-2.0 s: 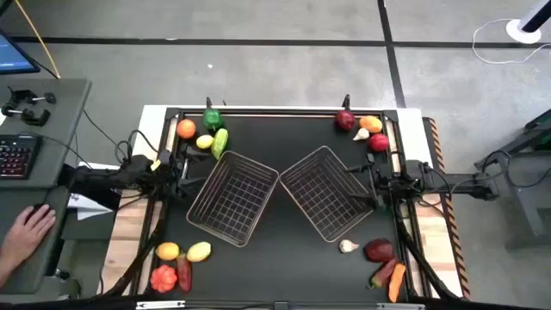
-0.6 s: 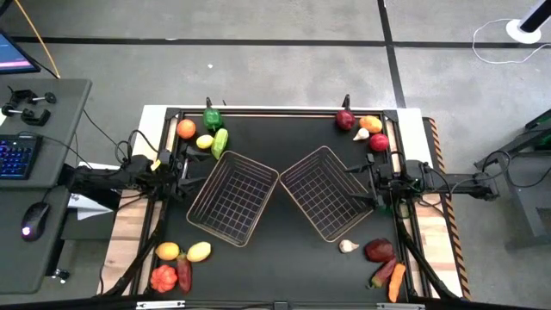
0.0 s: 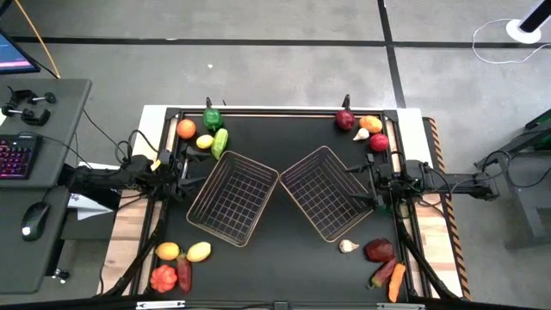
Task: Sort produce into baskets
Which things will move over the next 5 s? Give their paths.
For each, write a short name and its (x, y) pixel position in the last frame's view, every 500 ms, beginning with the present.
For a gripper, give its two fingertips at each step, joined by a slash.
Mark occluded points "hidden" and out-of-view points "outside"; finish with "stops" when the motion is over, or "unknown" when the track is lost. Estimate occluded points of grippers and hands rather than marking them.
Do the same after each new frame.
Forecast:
left gripper: (211, 156)/(207, 179) (211, 156)/(207, 179) (206, 153)/(203, 175) (185, 137)/(192, 154) (187, 128)/(201, 137) (206, 123)/(222, 132) (211, 126)/(229, 132) (212, 132)/(233, 137) (211, 138)/(237, 141) (211, 140)/(238, 142) (210, 142)/(231, 144)

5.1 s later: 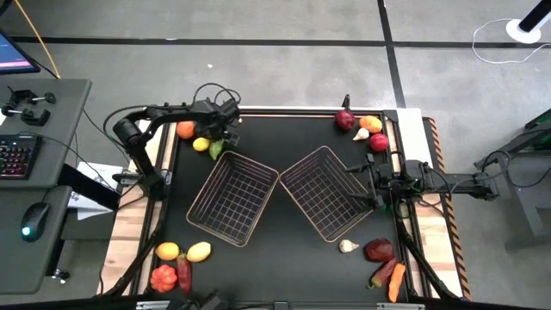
light green cucumber: (217, 145) (227, 129) (235, 162) (238, 197) (238, 206) (240, 201) stops
left gripper: (210, 142)/(229, 145) (219, 130)/(234, 134) (234, 161)/(233, 169) (244, 178)/(228, 189) (242, 148)/(230, 161) (238, 123)/(242, 135) (237, 119)/(241, 130) (236, 115)/(241, 127) (237, 119)/(241, 130) stops
right gripper: (349, 195)/(345, 171) (349, 195)/(345, 171) (349, 195)/(345, 171) (349, 195)/(345, 171) (349, 191)/(347, 165) (365, 178)/(363, 151) (364, 155)/(365, 132) (358, 136)/(364, 118) (357, 138)/(372, 123) (361, 138)/(383, 127) (364, 139)/(387, 131)

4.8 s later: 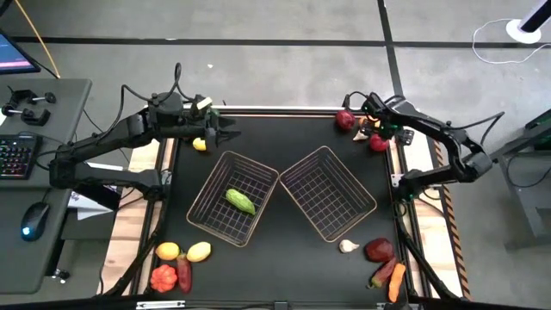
red tomato: (379, 142) (379, 142) (375, 148) (369, 156) (372, 158) (377, 156) (374, 156) (374, 163) (375, 167) stops
right gripper: (363, 139)/(386, 130) (365, 139)/(388, 133) (360, 143)/(386, 140) (356, 146)/(383, 144) (358, 147)/(385, 145) (360, 146)/(387, 144) (358, 144)/(386, 143) (357, 150)/(385, 149) (356, 156)/(385, 156) (356, 162)/(386, 161) (356, 167)/(386, 167)

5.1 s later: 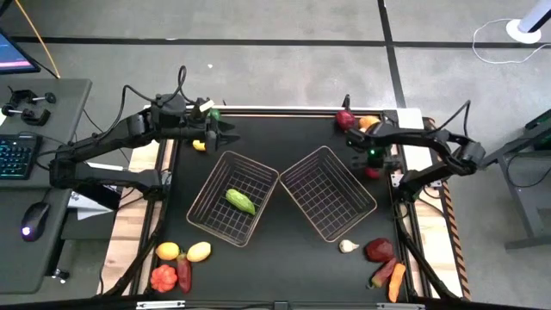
red tomato: (373, 169) (370, 166) (370, 166) (363, 160) (334, 159) (321, 172) (317, 180) (315, 197) (328, 194) stops
right gripper: (356, 168)/(387, 168) (356, 162)/(384, 164) (360, 164)/(381, 165) (354, 160)/(371, 158) (330, 167)/(334, 151) (319, 180)/(320, 164) (316, 187)/(314, 171) (322, 180)/(318, 162) (340, 148)/(340, 132) (359, 142)/(362, 128) (363, 143)/(367, 129)

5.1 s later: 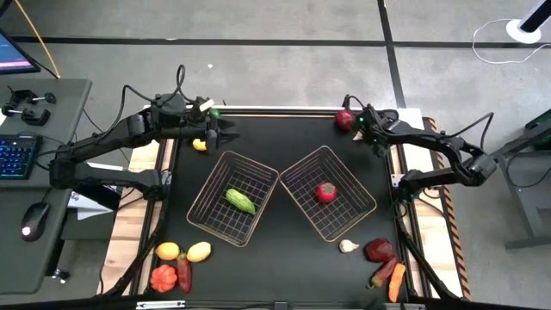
small yellow lemon: (201, 144) (201, 144) (201, 144) (201, 145) (201, 137) (243, 123) (290, 158) (310, 183) (318, 196) (326, 209) (327, 212)
left gripper: (235, 124)/(240, 134) (209, 134)/(226, 134) (196, 139)/(219, 147) (194, 142)/(213, 151) (194, 135)/(209, 142) (241, 118)/(239, 129) (290, 152)/(283, 165) (297, 154)/(292, 168) (282, 128)/(279, 143) (267, 102)/(266, 119) (247, 110)/(249, 127)
right gripper: (363, 143)/(367, 129) (340, 133)/(340, 116) (338, 138)/(339, 120) (335, 141)/(336, 123) (332, 143)/(333, 125) (327, 137)/(331, 120) (322, 128)/(334, 111) (330, 145)/(344, 128) (345, 177)/(354, 160) (361, 210)/(364, 192) (371, 249)/(364, 227)

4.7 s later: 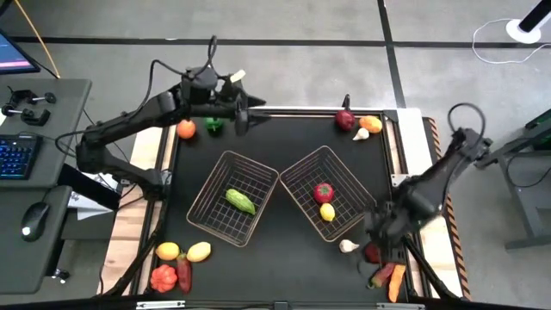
dark red wax apple: (379, 251) hidden hidden hidden hidden hidden hidden hidden hidden (355, 221) (339, 194)
red chili pepper: (383, 274) hidden hidden hidden hidden hidden hidden hidden hidden (375, 282) (375, 283)
left gripper: (267, 102)/(270, 117) (234, 116)/(234, 133) (224, 123)/(224, 139) (229, 123)/(231, 139) stops
right gripper: (370, 236)/(366, 216) (372, 258)/(362, 234) (370, 261)/(357, 239) (371, 262)/(358, 240) (372, 264)/(359, 240) (373, 265)/(360, 240) (374, 266)/(360, 241) (374, 268)/(362, 245) (374, 267)/(363, 246) (361, 241)/(356, 219) (339, 206)/(341, 183)

